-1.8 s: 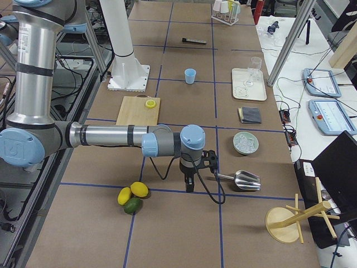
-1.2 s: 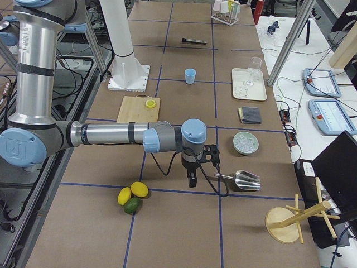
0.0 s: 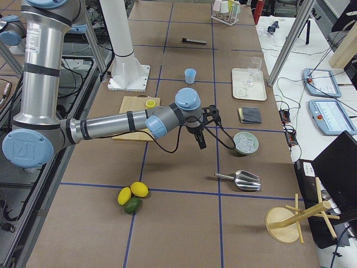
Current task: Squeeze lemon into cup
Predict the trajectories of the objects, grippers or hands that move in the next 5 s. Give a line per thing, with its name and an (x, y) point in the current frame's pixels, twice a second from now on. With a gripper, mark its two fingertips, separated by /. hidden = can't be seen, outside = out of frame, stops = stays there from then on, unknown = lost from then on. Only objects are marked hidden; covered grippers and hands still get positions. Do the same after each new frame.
robot's right gripper: (197, 131)/(203, 147) (195, 109)/(202, 122) (186, 96)/(190, 108) (174, 92)/(177, 103) (164, 91)/(165, 101) (159, 93)/(159, 103) (154, 95)/(154, 104) (152, 98)/(153, 107) (152, 99)/(152, 107) stops

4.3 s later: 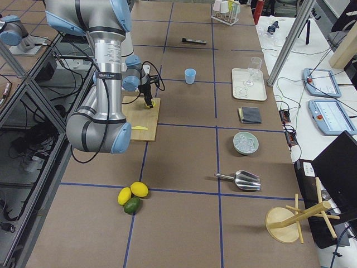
yellow lemon slice: (151, 103) (151, 103) (151, 103) (151, 103) (151, 104) (153, 103) (157, 98) (163, 88) (169, 79) (181, 71) (190, 67)
robot's right gripper: (151, 100)/(152, 108) (151, 101)/(152, 109) (151, 102)/(152, 108) (151, 101)/(151, 107) (152, 100)/(152, 102) (154, 100)/(154, 101) (156, 98)/(156, 99) (160, 93)/(160, 94) (170, 76)/(170, 77) (184, 66)/(184, 67) (194, 60)/(194, 61)

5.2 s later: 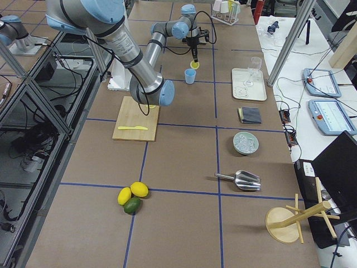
yellow lemon slice: (195, 65) (193, 67) (191, 68) (191, 71) (190, 74) stops
robot's left gripper: outside outside outside outside outside outside outside outside outside (206, 14)/(204, 18) (204, 30)/(202, 34)
robot's right gripper: (196, 62)/(196, 62) (194, 65)/(194, 65) (192, 65)/(192, 66) (191, 61)/(191, 67) (197, 64)/(200, 73) (219, 102)/(228, 112) (212, 162)/(220, 179) (198, 177)/(203, 196) (195, 180)/(199, 200) stops

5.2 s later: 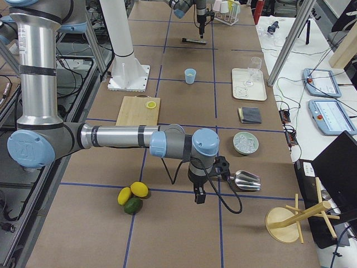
metal muddler with black tip: (194, 41) (194, 41) (194, 41) (194, 41) (194, 40) (196, 38) (201, 33) (205, 29) (209, 25) (206, 31) (197, 47)
robot's left gripper: (203, 33)/(202, 38) (202, 37)/(201, 41) (203, 40)/(202, 43) (203, 41)/(202, 43) (203, 41)/(202, 43) (203, 39)/(202, 41) (208, 34)/(207, 35) (220, 27)/(218, 29) (221, 20)/(218, 21) (212, 18)/(208, 19) (202, 38)/(198, 39)
robot's right gripper: (193, 180)/(197, 200) (193, 180)/(197, 200) (193, 180)/(198, 200) (193, 180)/(198, 200) (194, 180)/(198, 200) (194, 180)/(198, 200) (194, 180)/(198, 200) (193, 180)/(197, 201) (193, 181)/(197, 201) (193, 183)/(197, 204) (192, 187)/(194, 208)

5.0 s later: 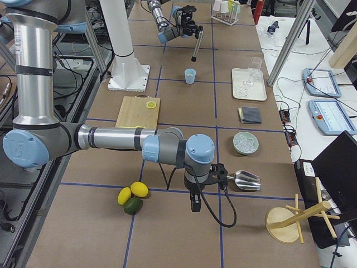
metal muddler with black tip: (197, 46) (196, 55) (195, 62) (194, 63) (193, 59) (193, 55) (198, 54) (202, 50) (206, 47) (206, 43) (201, 37)
robot's left gripper: (202, 37)/(198, 37) (201, 48)/(197, 49) (200, 54)/(196, 55) (197, 58)/(194, 59) (197, 56)/(193, 58) (197, 46)/(193, 47) (203, 45)/(200, 46) (212, 45)/(209, 46) (217, 46)/(215, 48) (217, 38)/(216, 41) (209, 35)/(208, 37)
robot's right gripper: (192, 186)/(194, 208) (189, 189)/(191, 211) (187, 191)/(188, 213) (186, 192)/(187, 214) (186, 192)/(187, 215) stops

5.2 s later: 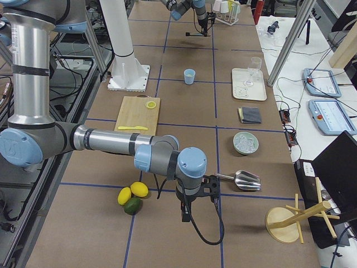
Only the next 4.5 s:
robot's left gripper: (207, 33)/(206, 36) (202, 34)/(202, 37) (203, 36)/(202, 39) (205, 39)/(204, 41) (205, 36)/(204, 42) (205, 31)/(205, 38) (205, 15)/(206, 20) outside/(203, 0) outside outside

